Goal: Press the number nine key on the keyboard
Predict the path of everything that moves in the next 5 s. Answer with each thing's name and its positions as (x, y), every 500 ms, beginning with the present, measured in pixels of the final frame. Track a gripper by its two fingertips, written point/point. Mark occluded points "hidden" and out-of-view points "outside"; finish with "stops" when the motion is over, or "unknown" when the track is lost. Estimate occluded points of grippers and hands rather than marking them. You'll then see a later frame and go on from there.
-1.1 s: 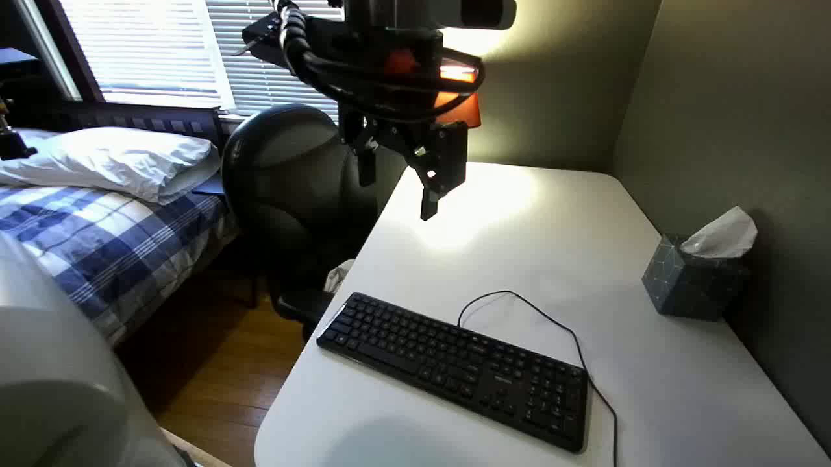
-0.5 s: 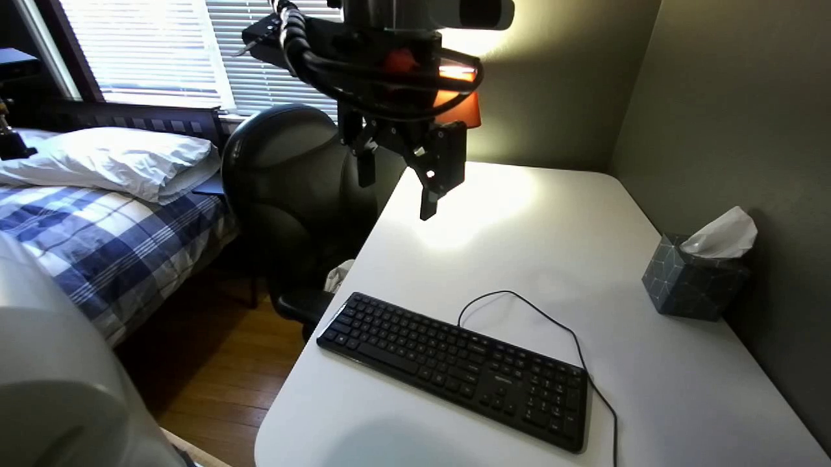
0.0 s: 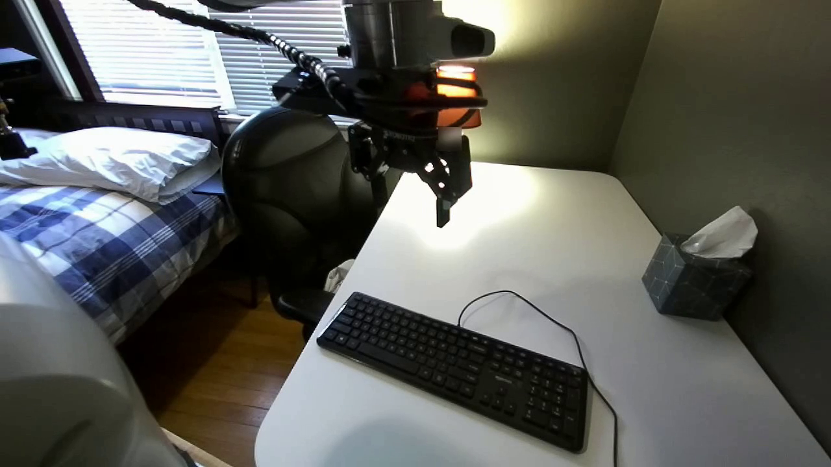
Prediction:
gripper: (444, 224)/(386, 208) (452, 256)/(397, 243) (448, 278)/(395, 268) (451, 288)/(401, 279) (452, 302)/(405, 291) (442, 317)/(408, 307) (428, 326)/(421, 324) (427, 328)/(426, 328) (430, 330)/(430, 330) stops

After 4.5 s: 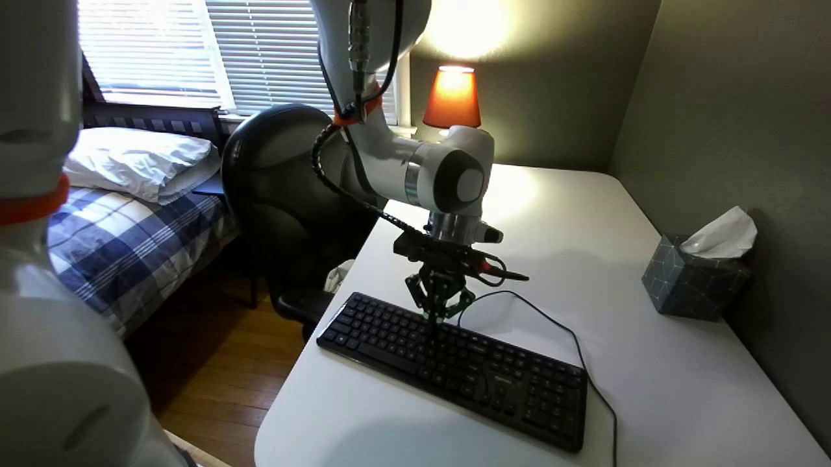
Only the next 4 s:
gripper: (432, 333)/(432, 333) (433, 334)/(432, 334) (433, 334)/(432, 334) (433, 334)/(433, 334) (434, 329)/(434, 329) (442, 326)/(428, 321) (455, 321)/(416, 308) (457, 316)/(411, 300) (456, 308)/(408, 293)

